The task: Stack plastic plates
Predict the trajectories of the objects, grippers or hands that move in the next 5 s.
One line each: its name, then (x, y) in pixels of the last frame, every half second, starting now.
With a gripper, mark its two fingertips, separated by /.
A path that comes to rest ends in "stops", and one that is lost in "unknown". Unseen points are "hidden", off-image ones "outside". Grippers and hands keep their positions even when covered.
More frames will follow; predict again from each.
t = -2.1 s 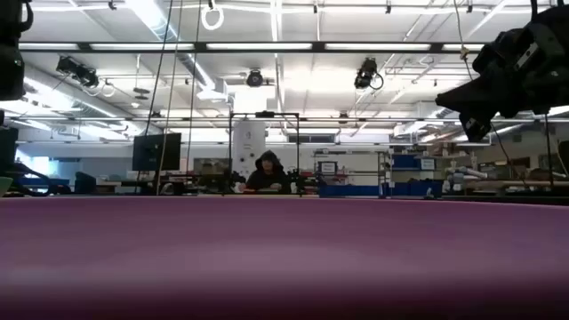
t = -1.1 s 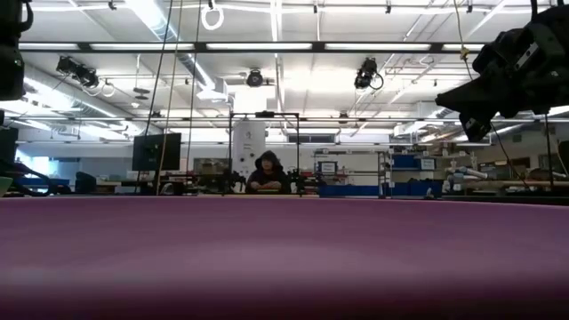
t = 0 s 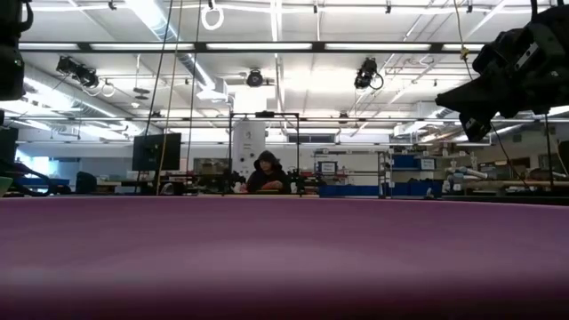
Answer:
robot's left gripper: outside outside outside outside outside outside outside (81, 38)/(79, 37) (101, 50)/(100, 50) (102, 56)/(101, 55) (101, 58)/(100, 57)
robot's right gripper: (436, 102)/(435, 104) (436, 102)/(435, 104) (436, 101)/(435, 103) (428, 65)/(427, 67) (421, 62)/(420, 64) (372, 75)/(372, 75) (390, 133)/(390, 133) (421, 166)/(430, 166) (438, 168)/(451, 167) (460, 197)/(472, 191) (477, 222)/(483, 216)

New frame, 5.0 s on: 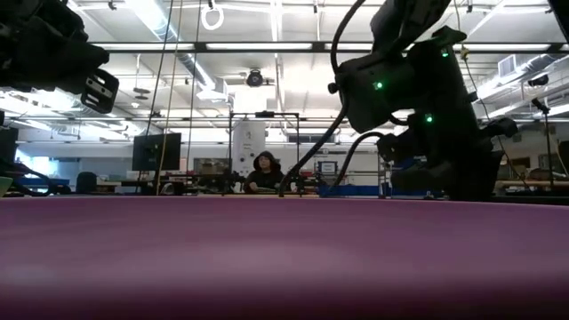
pink plastic plate: (284, 260) (284, 260) (284, 260) (284, 260) (275, 260) (258, 260) (238, 255) (217, 239) stops
black plastic plate: hidden (421, 148) (275, 59) (212, 11) (230, 64) (243, 125) (246, 180) (223, 197) stops
robot's left gripper: (101, 58)/(100, 57) (103, 22)/(101, 21) (103, 3)/(102, 2) (103, 4)/(102, 3) outside outside outside outside outside (102, 0)/outside (106, 5)/(105, 4)
robot's right gripper: (477, 222)/(483, 216) (380, 122)/(381, 122) outside outside outside (512, 133)/(497, 130) (483, 192)/(421, 167) (424, 148)/(383, 133) (352, 106)/(337, 103) (340, 185)/(328, 177) (332, 186)/(318, 179)

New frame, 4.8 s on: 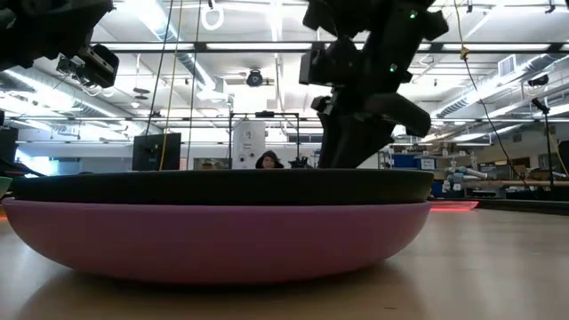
beige plastic plate: hidden hidden hidden hidden hidden (240, 100) (230, 115) (214, 138) (197, 162) (214, 163) (230, 165)
robot's left gripper: (106, 3)/(105, 2) (107, 8)/(106, 6) (107, 8)/(106, 7) (107, 7)/(106, 6) (106, 4)/(105, 3) outside outside outside outside (38, 83)/(20, 67) outside
robot's right gripper: (331, 181)/(321, 174) (334, 187)/(318, 181) (341, 197)/(321, 189) (347, 222)/(331, 212) (327, 212)/(323, 209) (306, 174)/(305, 173) (301, 46)/(297, 46) (341, 135)/(334, 134) (333, 143)/(310, 139) (354, 136)/(315, 131) (295, 121)/(271, 118)

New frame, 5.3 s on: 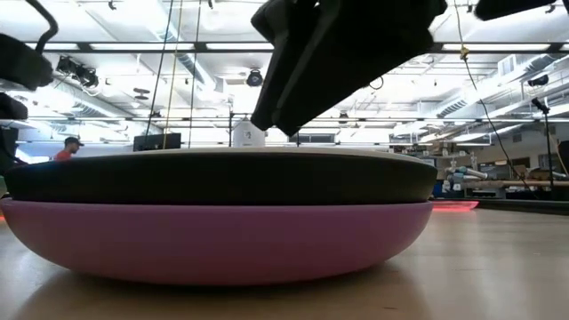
dark green plastic plate: (3, 186) (7, 173) (12, 161) hidden hidden (34, 46) (61, 26) (61, 37) (83, 20) (97, 32) (102, 62)
robot's left gripper: outside outside outside outside outside outside (45, 99)/(44, 97) (56, 106)/(55, 104) (87, 94)/(86, 91) (106, 81)/(106, 78) (84, 74)/(74, 51)
robot's right gripper: (286, 127)/(265, 125) (297, 128)/(273, 128) (294, 131)/(272, 131) (286, 110)/(267, 110) outside outside outside outside outside outside outside

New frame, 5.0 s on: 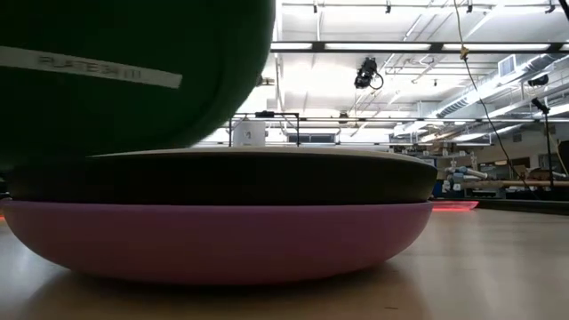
dark green plastic plate: (102, 62) (191, 53) (354, 28) (523, 37) hidden hidden hidden hidden hidden hidden hidden
robot's left gripper: (84, 74)/(74, 51) outside outside outside outside outside outside outside outside outside outside
robot's right gripper: outside (275, 38)/(268, 35) outside outside outside outside outside outside outside (433, 96)/(332, 108) (464, 244)/(363, 195)

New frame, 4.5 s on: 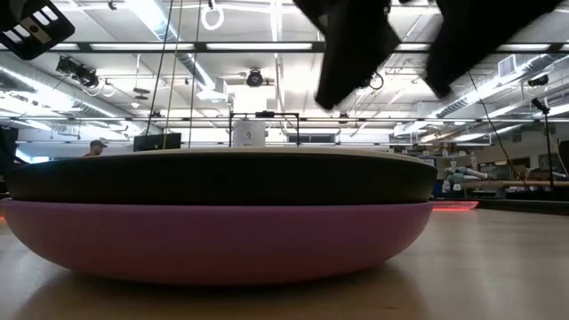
pink plastic plate: (217, 239) (217, 239) (214, 237) (254, 209) (400, 91) hidden hidden hidden hidden hidden hidden
black plastic plate: (221, 189) (221, 189) (219, 189) (256, 172) hidden hidden hidden hidden hidden hidden hidden
robot's left gripper: outside outside (21, 0)/outside (15, 39)/outside (19, 47)/outside outside (8, 17)/outside (11, 17)/outside outside outside outside
robot's right gripper: (433, 96)/(332, 108) (464, 244)/(363, 195) (417, 245)/(348, 205) (395, 231)/(373, 220) (509, 0)/(487, 11) outside outside outside outside (427, 166)/(437, 149) (447, 175)/(458, 164)

